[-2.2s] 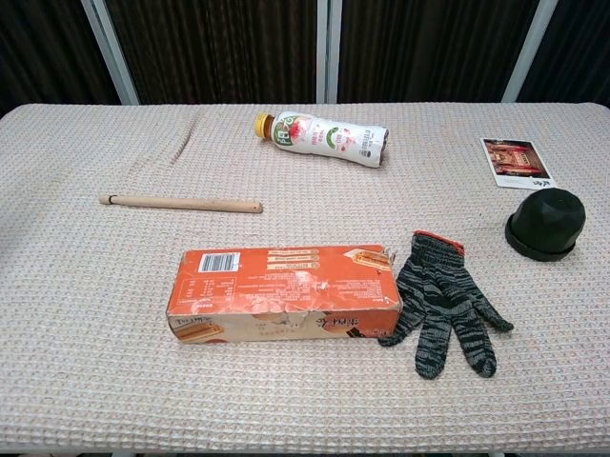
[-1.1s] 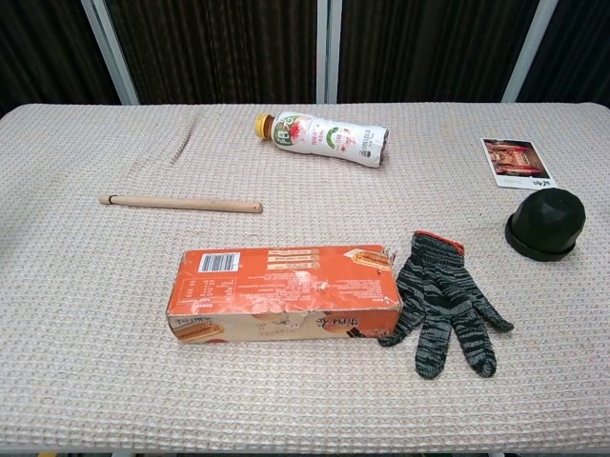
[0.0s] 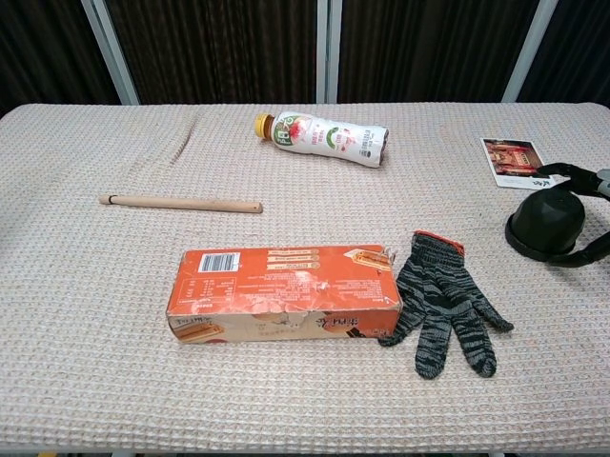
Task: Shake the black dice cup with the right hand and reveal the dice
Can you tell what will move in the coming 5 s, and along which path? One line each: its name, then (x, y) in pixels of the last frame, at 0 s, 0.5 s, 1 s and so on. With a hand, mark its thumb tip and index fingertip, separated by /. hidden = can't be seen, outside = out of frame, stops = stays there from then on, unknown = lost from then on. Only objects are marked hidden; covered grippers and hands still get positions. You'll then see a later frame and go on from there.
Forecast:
black dice cup cover: (549, 220) (549, 220) (549, 220) (550, 218) (551, 199) (553, 168) (539, 113) (521, 189) (521, 172) (523, 164) (527, 186)
black dice cup base tray: (539, 236) (539, 236) (539, 236) (540, 233) (540, 214) (539, 184) (524, 134) (513, 208) (514, 191) (517, 184) (520, 206)
right hand: (548, 262)/(538, 170) (538, 263)/(528, 172) (537, 260)/(529, 172) (537, 256)/(530, 169) (538, 239)/(531, 158) (538, 212)/(529, 138) (524, 167)/(512, 80) (515, 231)/(498, 159) (515, 215)/(499, 140) (517, 208)/(501, 131) (521, 228)/(505, 156)

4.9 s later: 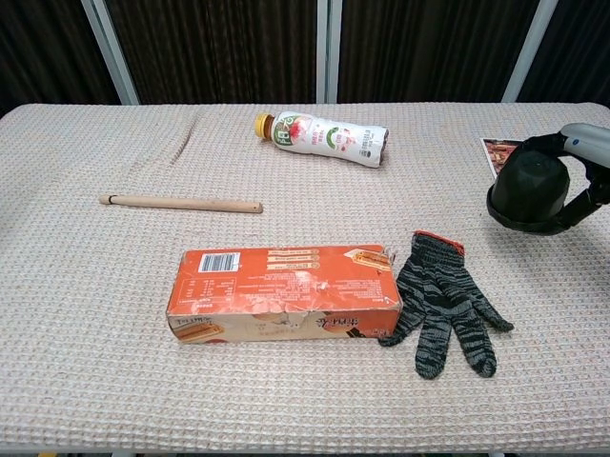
black dice cup cover: (531, 187) (512, 184) (518, 166) (388, 169) (429, 169) (561, 116) (468, 143) (481, 136) (408, 150) (448, 150) (467, 139)
black dice cup base tray: (524, 207) (505, 203) (511, 185) (384, 189) (424, 189) (553, 140) (462, 164) (475, 157) (405, 172) (443, 172) (461, 161)
right hand: (524, 228)/(509, 157) (508, 227)/(491, 153) (512, 206)/(498, 134) (386, 211)/(368, 134) (427, 210)/(409, 134) (555, 161)/(537, 84) (464, 186)/(446, 110) (476, 179)/(459, 103) (408, 194)/(387, 114) (446, 194)/(426, 117) (463, 183)/(445, 105)

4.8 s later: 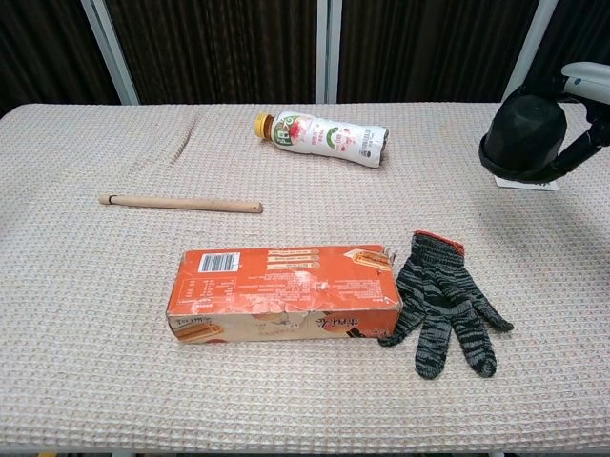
black dice cup cover: (526, 133) (378, 147) (526, 165) (504, 177) (514, 190) (517, 206) (520, 212) (521, 212) (525, 199) (570, 186) (577, 200)
black dice cup base tray: (518, 155) (374, 169) (518, 183) (499, 196) (508, 207) (513, 223) (513, 228) stops
right hand: (519, 177)/(502, 104) (379, 192)/(358, 108) (520, 205)/(504, 136) (500, 218)/(484, 147) (509, 228)/(493, 163) (517, 242)/(490, 178) (528, 243)/(498, 158) (525, 236)/(499, 152) (529, 218)/(504, 136) (576, 205)/(556, 122) outside

